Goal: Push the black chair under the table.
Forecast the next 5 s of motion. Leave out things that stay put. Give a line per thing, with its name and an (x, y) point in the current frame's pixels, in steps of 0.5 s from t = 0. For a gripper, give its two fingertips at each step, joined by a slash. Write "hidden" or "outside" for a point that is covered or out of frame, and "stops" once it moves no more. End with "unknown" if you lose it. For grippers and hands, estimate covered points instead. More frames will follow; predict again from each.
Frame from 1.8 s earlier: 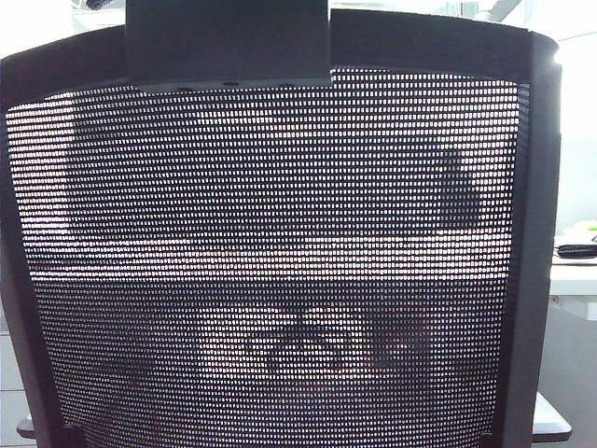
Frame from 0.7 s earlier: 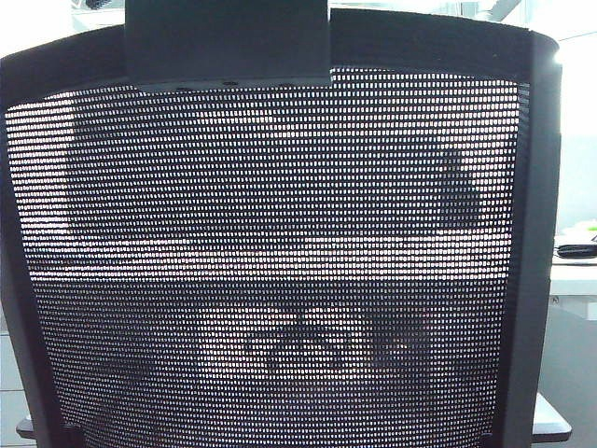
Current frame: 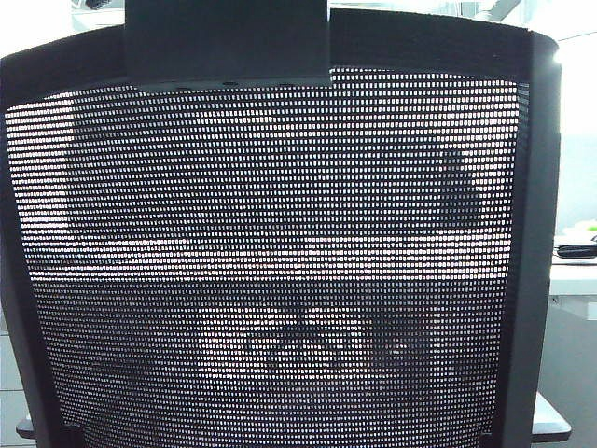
black mesh office chair: (278, 245) (278, 245) (278, 245) (278, 245) (279, 245) (280, 248) (283, 254) (285, 258) stops
robot's left gripper: outside outside outside (11, 110)/(11, 110) (20, 121)/(20, 121) (49, 127)/(49, 127) (78, 138)/(78, 138) (106, 161)/(106, 161) (129, 160)/(129, 160) (151, 166)/(151, 166) (155, 170)/(155, 170)
robot's right gripper: outside (463, 65)/(463, 65) (483, 70)/(483, 70) (500, 78)/(500, 78) (502, 75)/(502, 75) (495, 94)/(495, 94) (454, 121)/(454, 122) (455, 143)/(455, 143) (425, 141)/(425, 141) (420, 149)/(420, 149) (417, 155)/(417, 155)

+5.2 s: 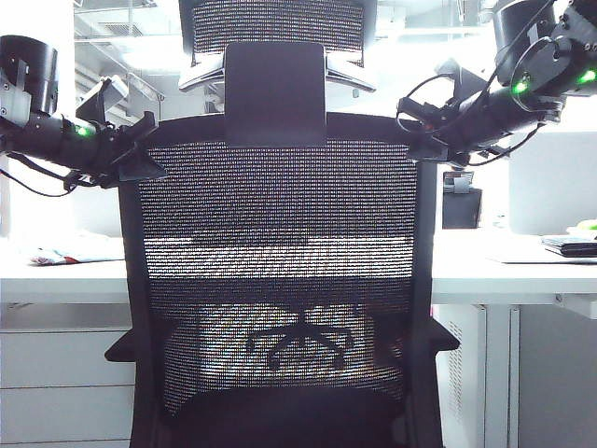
robot's left gripper: (155, 171)/(155, 171) (161, 170)/(161, 170) (143, 124)/(143, 124) (88, 31)/(88, 31) outside outside outside outside outside outside outside
robot's right gripper: (418, 155)/(418, 155) (416, 160)/(416, 160) (451, 142)/(451, 142) (511, 36)/(511, 36) outside outside outside stops

